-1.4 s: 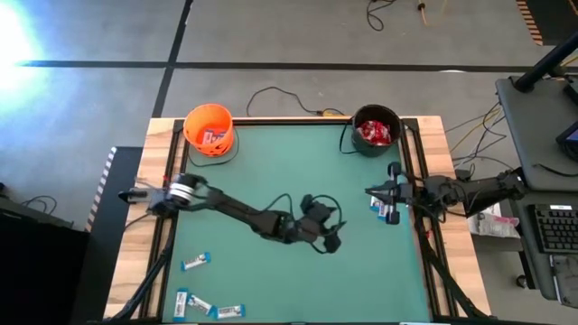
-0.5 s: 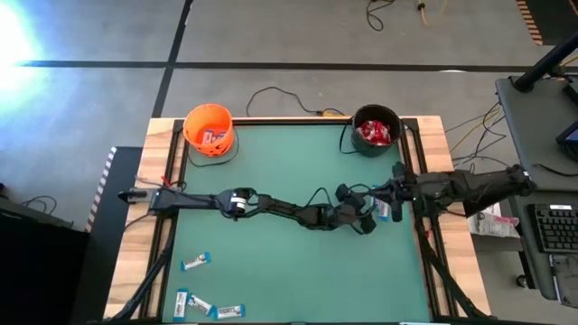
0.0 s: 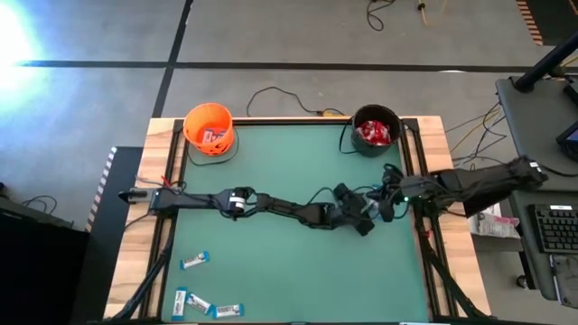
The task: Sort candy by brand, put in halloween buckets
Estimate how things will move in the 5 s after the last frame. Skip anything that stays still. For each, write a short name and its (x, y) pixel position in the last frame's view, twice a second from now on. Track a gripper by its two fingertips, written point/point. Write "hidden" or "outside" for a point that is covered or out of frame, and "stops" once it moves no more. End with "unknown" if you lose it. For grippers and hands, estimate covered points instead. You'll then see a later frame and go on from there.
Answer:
white and blue candy bar: (370, 207) hidden hidden hidden hidden (289, 239) stops
robot's left gripper: (362, 197)/(370, 207) (321, 200)/(328, 210) (283, 220)/(288, 231) (294, 229)/(300, 241) (329, 234)/(329, 249) (336, 219)/(330, 231) (343, 220)/(335, 231) (337, 225)/(327, 233) (338, 222)/(328, 230) (341, 222)/(330, 229) (331, 229)/(321, 234)
robot's right gripper: (366, 196)/(366, 196) (375, 206)/(375, 206) (381, 211)/(381, 211) (334, 223)/(334, 223) (359, 236)/(359, 236) (367, 247)/(367, 247) (359, 233)/(359, 233) (354, 217)/(354, 217) (353, 214)/(353, 214) stops

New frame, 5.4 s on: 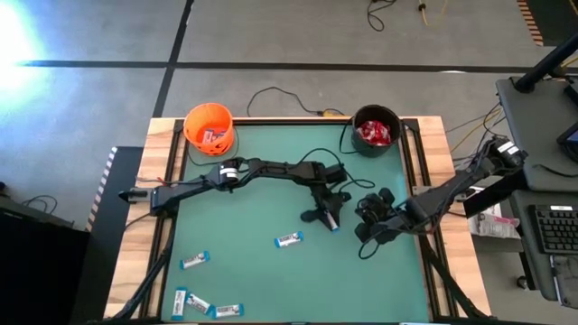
white and blue candy bar: (330, 218) (330, 219) (330, 219) (327, 219) (323, 219) (323, 219) (324, 219) (324, 222) (330, 230) stops
robot's left gripper: (332, 231)/(326, 234) (338, 226)/(333, 230) (336, 224)/(330, 230) (332, 221)/(328, 226) (327, 216)/(322, 223) (329, 213)/(324, 222) (328, 212)/(318, 224) (320, 218)/(314, 229) (328, 227)/(323, 239) (327, 225)/(326, 238) (334, 223)/(336, 236)

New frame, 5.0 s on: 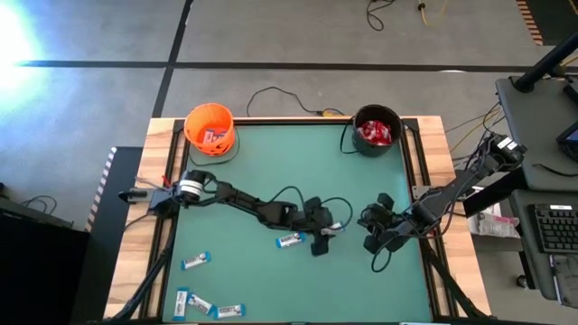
white and blue candy bar: (331, 229) (332, 236) (333, 237) (330, 231) (319, 216) (291, 187) (260, 151) hidden hidden (212, 136) (212, 136)
robot's left gripper: (334, 223)/(336, 236) (333, 220)/(336, 233) (335, 226)/(340, 243) (326, 224)/(330, 236) (318, 214)/(319, 219) (297, 192)/(299, 197) (248, 142)/(252, 145) (213, 114)/(218, 116) (213, 122)/(217, 124) (203, 122)/(214, 127) (262, 152)/(269, 165)
robot's right gripper: (358, 222)/(358, 222) (359, 222)/(359, 222) (360, 224)/(360, 224) (357, 225)/(357, 225) (355, 182)/(355, 182) (354, 135)/(354, 135) (338, 132)/(338, 132) (322, 123)/(322, 123) (332, 128)/(332, 128) (355, 126)/(355, 126) (362, 133)/(362, 133)

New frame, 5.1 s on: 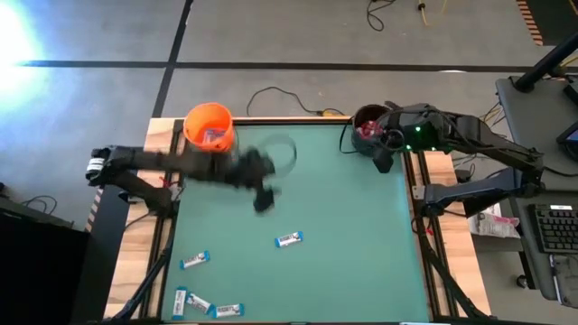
white and blue candy bar: (289, 239) (289, 239) (290, 239) (293, 240) (296, 239) (280, 203) hidden hidden (219, 134) stops
robot's left gripper: (274, 172)/(279, 187) (280, 227)/(283, 242) (289, 231)/(293, 245) (293, 232)/(296, 245) (299, 235)/(301, 241) (289, 213)/(291, 218) (228, 125)/(233, 127) (212, 116)/(217, 117) (215, 119)/(222, 121) (212, 118)/(226, 125) (225, 160)/(234, 176)
robot's right gripper: (364, 138)/(364, 138) (372, 145)/(372, 145) (375, 151)/(375, 151) (372, 155)/(372, 155) (375, 155)/(375, 155) (373, 153)/(373, 153) (370, 151)/(370, 151) (368, 151)/(368, 151) (371, 152)/(371, 152) stops

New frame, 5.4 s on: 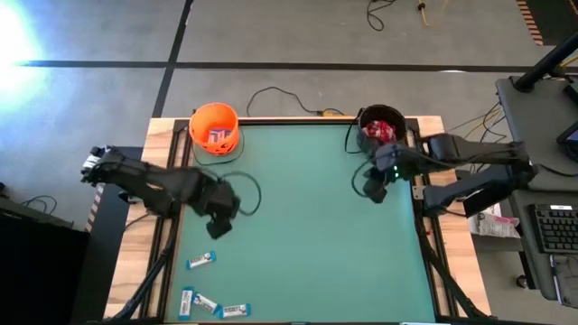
white and blue candy bar: (201, 260) (201, 260) (201, 260) hidden hidden hidden (210, 118) (216, 123) (226, 131) (229, 134) (229, 134)
white and blue candy bar: (235, 311) (235, 311) (235, 311) (237, 311) (242, 311) (244, 311) stops
white and blue candy bar: (206, 303) (206, 303) (206, 303) (208, 303) (213, 303) (215, 303) stops
robot's left gripper: (210, 203)/(219, 219) (200, 235)/(206, 252) (197, 250)/(202, 267) (200, 256)/(203, 271) (231, 251)/(233, 255) (252, 214)/(253, 219) (217, 116)/(221, 119) (228, 122)/(232, 125) (223, 120)/(231, 126) (288, 157)/(293, 162) (283, 198)/(287, 203)
robot's right gripper: (365, 174)/(365, 174) (339, 215)/(339, 215) (330, 250)/(330, 250) (312, 259)/(312, 259) (305, 277)/(305, 277) (304, 285)/(304, 285) (337, 249)/(337, 249) (360, 220)/(360, 220) (349, 216)/(350, 214) (319, 211)/(322, 202) (327, 208)/(332, 199)

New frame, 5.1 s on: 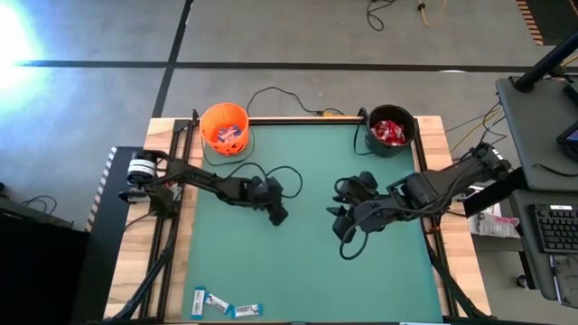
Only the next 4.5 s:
white and blue candy bar: (230, 136) (219, 136) stops
white and blue candy bar: (227, 137) (215, 137) stops
white and blue candy bar: (229, 134) (218, 135) stops
white and blue candy bar: (247, 311) (234, 312) (234, 312) (234, 312) (234, 312) (232, 305) (219, 273) (203, 246) stops
white and blue candy bar: (218, 303) (205, 305) (205, 305) (205, 305) hidden hidden hidden (205, 305) hidden (202, 265)
orange bucket: (225, 128) (212, 130) stops
robot's left gripper: (278, 199)/(282, 204) (241, 208)/(244, 213) (253, 227)/(253, 233) (217, 287)/(215, 294) outside (234, 312)/(233, 320) (214, 268)/(214, 276) (203, 305)/(202, 314) (207, 278)/(206, 285) (180, 302)/(179, 310)
robot's right gripper: (328, 208)/(332, 200) (329, 208)/(334, 200) (329, 207)/(334, 200) (329, 216)/(334, 209) (328, 224)/(332, 218) (327, 224)/(331, 219) (328, 228)/(332, 223) (328, 229)/(331, 223) (324, 234)/(328, 227) (323, 234)/(327, 228)

